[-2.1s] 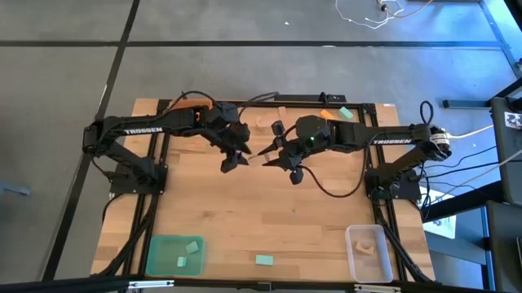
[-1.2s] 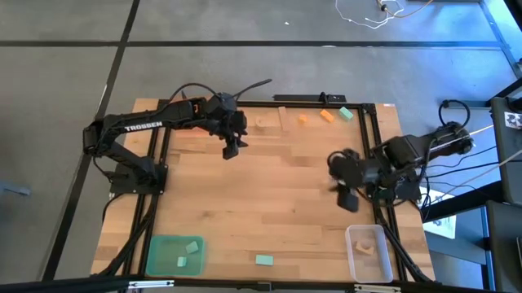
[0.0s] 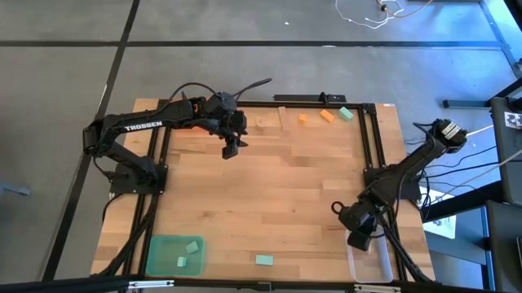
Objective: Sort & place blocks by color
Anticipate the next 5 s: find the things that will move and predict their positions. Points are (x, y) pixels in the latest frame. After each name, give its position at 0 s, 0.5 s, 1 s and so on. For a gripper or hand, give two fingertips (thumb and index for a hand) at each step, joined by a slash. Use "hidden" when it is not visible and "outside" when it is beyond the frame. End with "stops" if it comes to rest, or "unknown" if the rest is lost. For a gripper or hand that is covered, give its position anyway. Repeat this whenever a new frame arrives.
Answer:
rectangular wooden block: (262, 122) (262, 122) (262, 122) (262, 122) (262, 122) (262, 122) hidden hidden hidden (274, 132) (281, 147)
human hand: outside outside outside outside (232, 289)/(230, 283) (237, 277)/(233, 270) (236, 272)/(240, 263) (240, 271)/(240, 264) (233, 281)/(238, 276) (241, 291)/(245, 289) outside
robot's left gripper: (247, 134)/(248, 145) (247, 134)/(248, 145) (247, 134)/(248, 144) (252, 123)/(253, 134) (260, 119)/(258, 129) (260, 121)/(256, 130) (264, 122)/(259, 130) (262, 124)/(258, 131) (259, 131)/(257, 133) (278, 128)/(277, 131) (293, 141)/(291, 143)
robot's right gripper: (362, 245)/(364, 240) (364, 247)/(367, 240) (359, 249)/(362, 242) (348, 208)/(353, 200) (347, 185)/(354, 178) (348, 182)/(354, 175) (346, 177)/(353, 171) (346, 176)/(352, 170) (345, 176)/(352, 170) (345, 176)/(352, 170) (342, 182)/(346, 173)

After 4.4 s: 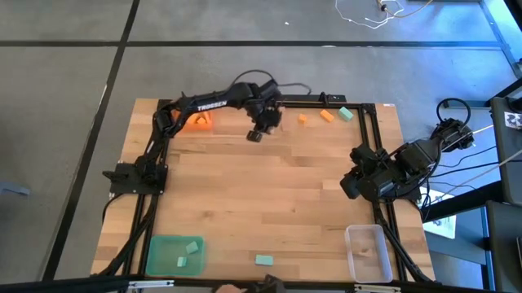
rectangular wooden block: (272, 129) (279, 144) (287, 159) (294, 173) (297, 165) (301, 160) (304, 159) (305, 159) (309, 158) (314, 156) (318, 154)
robot's left gripper: (272, 131)/(270, 133) (292, 133)/(291, 135) (294, 171)/(291, 172) (296, 177)/(292, 179) (300, 166)/(296, 168) (303, 163)/(299, 165) (305, 163)/(301, 164) (307, 160)/(303, 162) (311, 159)/(308, 161) (317, 158)/(314, 160) (320, 159)/(317, 161)
robot's right gripper: (345, 176)/(352, 170) (344, 180)/(349, 172) (331, 184)/(332, 173) (319, 181)/(319, 171) (315, 177)/(316, 168) (311, 172)/(312, 163) (308, 171)/(309, 162) (307, 164)/(308, 156) (307, 163)/(308, 155) stops

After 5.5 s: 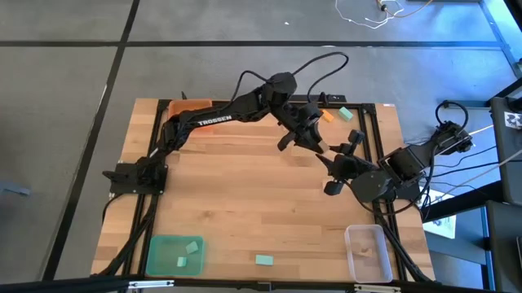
rectangular wooden block: (324, 146) (324, 143) (316, 142) (316, 139) (315, 138) (315, 139) (316, 140) (318, 146) (319, 151) hidden hidden
robot's left gripper: (327, 152)/(325, 154) (327, 149)/(325, 151) (320, 144)/(316, 148) (319, 135)/(314, 140) (321, 134)/(315, 139) (319, 135)/(314, 141) (320, 136)/(315, 141) (323, 137)/(318, 144) (323, 130)/(317, 138) (310, 126)/(304, 133) (289, 130)/(282, 137)
robot's right gripper: (313, 150)/(316, 142) (314, 147)/(316, 142) (312, 149)/(314, 145) (312, 150)/(314, 147) (313, 152)/(314, 148) (314, 153)/(316, 150) (315, 153)/(317, 150) (316, 153)/(318, 150) (320, 164)/(321, 160) (347, 201)/(347, 198) (374, 221)/(375, 219)

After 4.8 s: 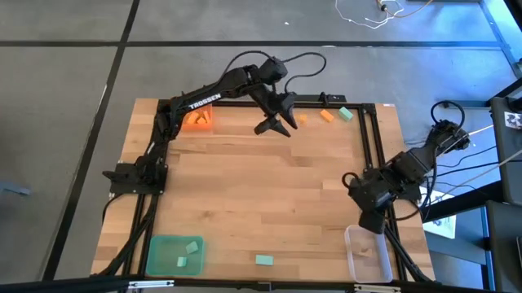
robot's left gripper: (297, 129)/(292, 136) (279, 137)/(272, 145) (276, 145)/(269, 153) (273, 146)/(266, 154) (268, 131)/(265, 140) (253, 150)/(249, 157) (248, 190)/(245, 199) (256, 231)/(254, 241) (267, 248)/(267, 259) (266, 254)/(266, 264) (265, 255)/(264, 265)
robot's right gripper: (368, 218)/(369, 216) (371, 231)/(372, 228) (368, 242)/(369, 240) (369, 240)/(371, 236) (355, 234)/(357, 230) (340, 185)/(343, 181) (337, 177)/(340, 172) (337, 182)/(339, 176) stops

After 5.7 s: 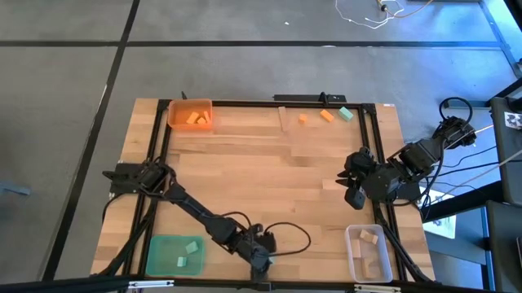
robot's left gripper: (271, 253)/(272, 263) (268, 261)/(269, 270) (268, 262)/(269, 278) (264, 252)/(266, 269) (263, 249)/(264, 266) (262, 249)/(263, 266) (261, 247)/(263, 264) (260, 248)/(260, 259) (259, 250)/(259, 257) (254, 245)/(254, 252) (222, 234)/(224, 242)

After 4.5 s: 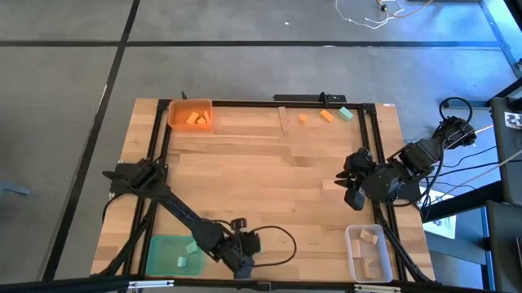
robot's left gripper: (254, 245)/(254, 252) (222, 234)/(224, 242) (177, 250)/(179, 258) (179, 253)/(181, 260) (182, 250)/(183, 260) (194, 240)/(197, 249) (215, 206)/(220, 214) (228, 154)/(234, 161) (246, 124)/(251, 129) (247, 114)/(251, 118) (249, 115)/(252, 120)
robot's right gripper: (335, 183)/(337, 178) (331, 185)/(332, 180) (328, 187)/(329, 181) (328, 187)/(328, 181) (328, 187)/(328, 181) (325, 187)/(326, 182) (306, 151)/(309, 148) (303, 124)/(307, 122) (298, 115)/(301, 113) (293, 110)/(296, 109) (288, 116)/(289, 116)

